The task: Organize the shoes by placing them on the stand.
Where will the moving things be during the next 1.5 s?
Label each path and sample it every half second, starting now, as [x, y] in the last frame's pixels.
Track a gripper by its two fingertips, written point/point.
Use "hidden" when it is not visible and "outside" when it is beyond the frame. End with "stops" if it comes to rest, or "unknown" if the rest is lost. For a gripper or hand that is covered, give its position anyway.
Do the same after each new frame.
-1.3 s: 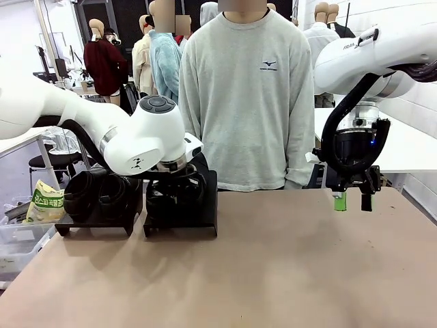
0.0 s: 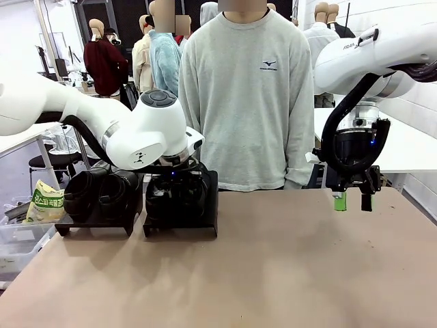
robot's left gripper: [190, 195]/[173, 196] [196, 181]/[166, 181] stops

